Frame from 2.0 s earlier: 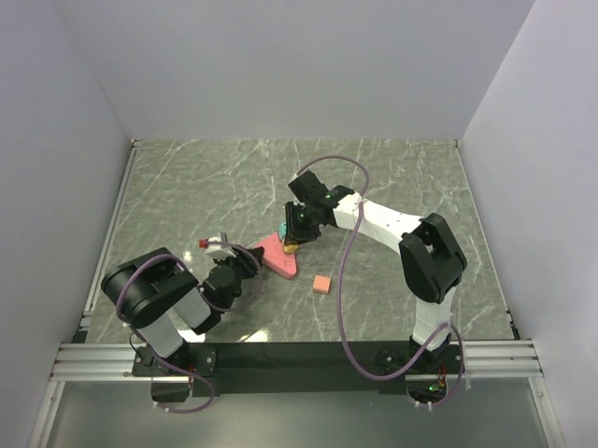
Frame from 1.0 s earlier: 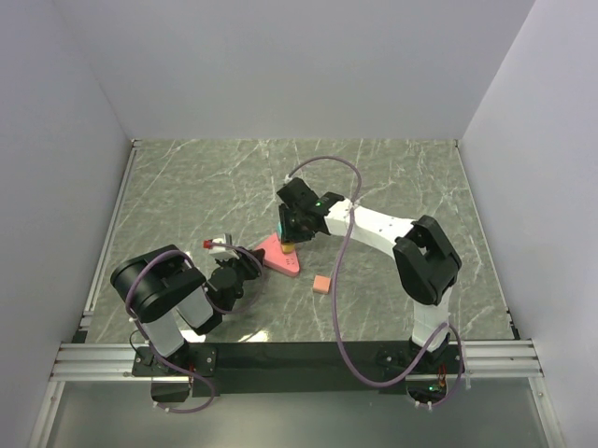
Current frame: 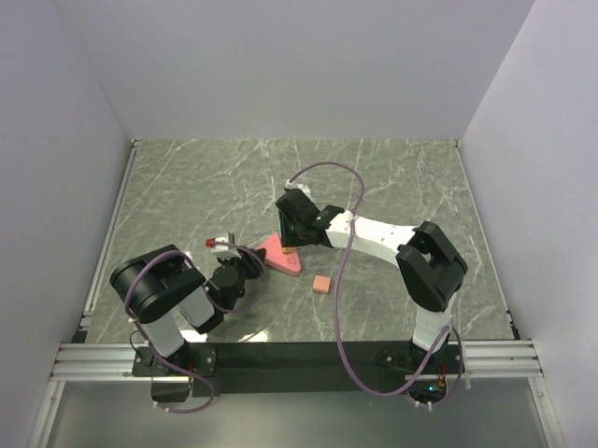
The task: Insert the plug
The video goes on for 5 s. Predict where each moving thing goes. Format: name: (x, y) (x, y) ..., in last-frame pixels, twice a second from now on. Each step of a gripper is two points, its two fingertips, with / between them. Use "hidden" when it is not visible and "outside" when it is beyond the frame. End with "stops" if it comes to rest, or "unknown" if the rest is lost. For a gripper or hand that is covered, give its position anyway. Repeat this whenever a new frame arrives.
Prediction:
pink triangular power strip: (282, 254) (294, 258) (296, 256) (291, 254) stops
yellow plug: (289, 245) hidden (305, 244) (299, 244) stops
salmon plug: (321, 285) (321, 285) (321, 285) (321, 285) (321, 285) (321, 285) hidden (310, 271) stops
robot's left gripper: (256, 250)/(265, 249) (268, 251)/(274, 250) (270, 245)/(274, 244) (261, 238)/(267, 237) (249, 238)/(270, 234) (245, 241)/(266, 237) (273, 250)/(289, 254) (293, 264)/(304, 270) (298, 266)/(308, 272) (297, 263)/(307, 267) (288, 256)/(299, 261)
robot's right gripper: (283, 243)/(291, 242) (285, 253)/(308, 249) (301, 245)/(328, 241) (320, 272)/(343, 271) (311, 280)/(334, 279) (314, 285)/(329, 284) (312, 272)/(326, 270) (306, 275)/(319, 270) (305, 275)/(318, 269) (307, 274)/(320, 269) (304, 278)/(316, 272)

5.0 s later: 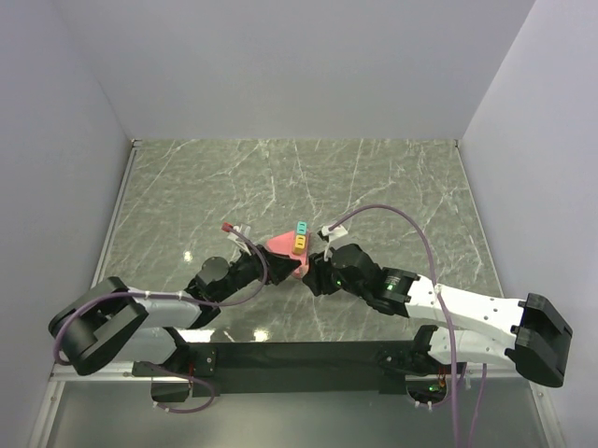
salmon plug: (306, 272) hidden hidden hidden (302, 265) (295, 259) (293, 261) (296, 267) (297, 272) stops
robot's left gripper: (289, 257)/(300, 261) (298, 262)/(308, 267) (307, 264)/(309, 265) (309, 263)/(312, 265) (300, 258)/(303, 260) (288, 251)/(291, 253) (286, 254)/(289, 257) (290, 258)/(292, 262) (293, 264)/(295, 268) (294, 265)/(296, 269) (292, 257)/(300, 272)
robot's right gripper: (304, 278)/(316, 272) (302, 278)/(315, 272) (304, 276)/(317, 270) (307, 275)/(319, 268) (296, 272)/(318, 261) (301, 272)/(325, 259) (308, 263)/(322, 251) (300, 272)/(307, 260) (296, 276)/(299, 266) (297, 278)/(298, 270) (297, 277)/(298, 272)

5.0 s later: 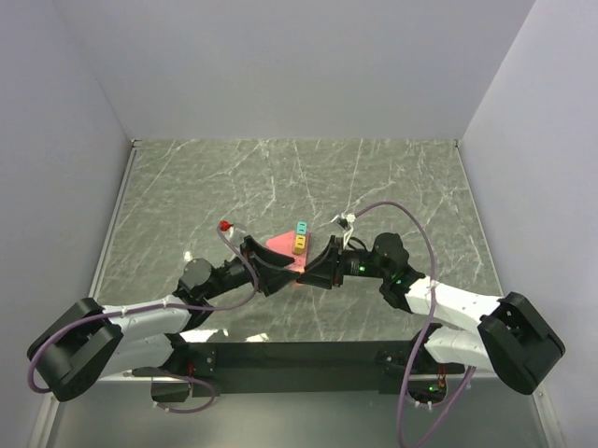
pink triangular power strip: (291, 254) (291, 254) (291, 254) (291, 254) (291, 254) (296, 255) (300, 263) (298, 261) (294, 259) stops
teal plug: (301, 229) (301, 229) (301, 229) (301, 229) (301, 229) (309, 231) (313, 240) (310, 239) (305, 236) stops
yellow plug: (299, 244) (299, 244) (299, 244) (299, 244) (299, 244) (306, 247) (310, 256) (308, 254) (304, 251) stops
salmon plug: (300, 273) (305, 270) (316, 263) (317, 263) (317, 263) (318, 259) (322, 258) (318, 265) (315, 272) (307, 265) (307, 265)
robot's left gripper: (293, 259)/(299, 273) (271, 242)/(286, 252) (248, 253)/(270, 249) (256, 252)/(276, 246) (267, 248)/(282, 243) (275, 245)/(282, 242) (277, 253)/(284, 251) (273, 250)/(280, 248) (268, 250)/(276, 248) stops
robot's right gripper: (297, 277)/(298, 272) (307, 267)/(310, 264) (316, 262)/(321, 260) (318, 262)/(323, 259) (318, 262)/(323, 260) (318, 261)/(324, 259) (321, 257)/(328, 256) (316, 265)/(324, 264) (313, 273)/(320, 273) (301, 264)/(309, 263) (303, 264)/(311, 263)

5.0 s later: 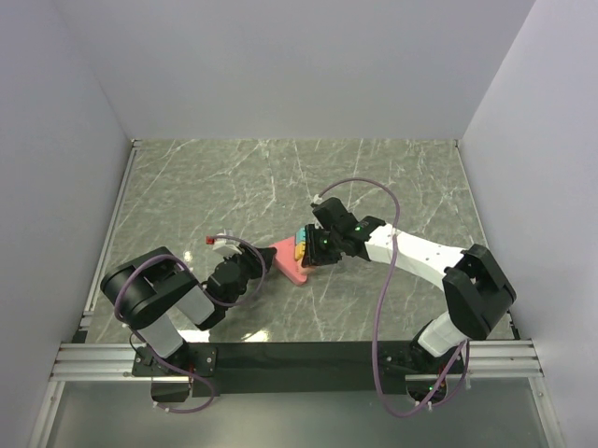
robot's right gripper: (304, 264)/(312, 263) (305, 264)/(313, 264) (302, 263)/(310, 263) (301, 264)/(309, 264) (299, 264)/(307, 264) (299, 263)/(307, 263) (296, 264)/(305, 263) stops

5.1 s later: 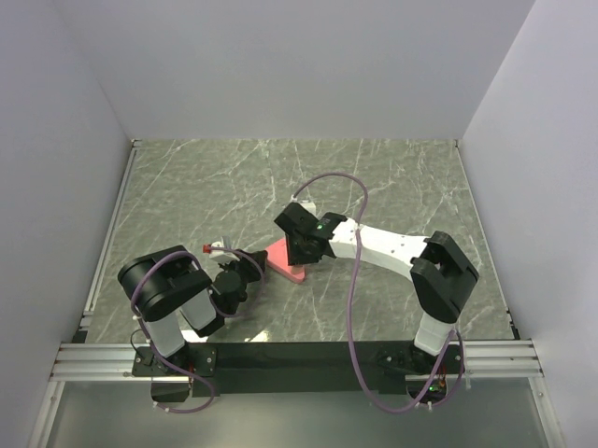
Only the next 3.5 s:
pink triangular power strip: (287, 259) (286, 259) (286, 259) (286, 258) (300, 253) (309, 249) stops
salmon plug: (296, 264) (296, 264) (295, 265) (294, 265) hidden hidden hidden (321, 253)
robot's left gripper: (261, 253)/(266, 251) (261, 253)/(266, 251) (260, 252)/(264, 251) (260, 250)/(264, 249) (277, 239)/(279, 239) (269, 233)/(294, 232) (214, 207)/(241, 197) (193, 211)/(223, 199)
robot's right gripper: (292, 263)/(300, 262) (292, 265)/(300, 264) (290, 267)/(299, 266) (289, 262)/(298, 262) (302, 251)/(316, 250) (305, 249)/(332, 245) (357, 220)/(386, 224) (387, 205)/(416, 215)

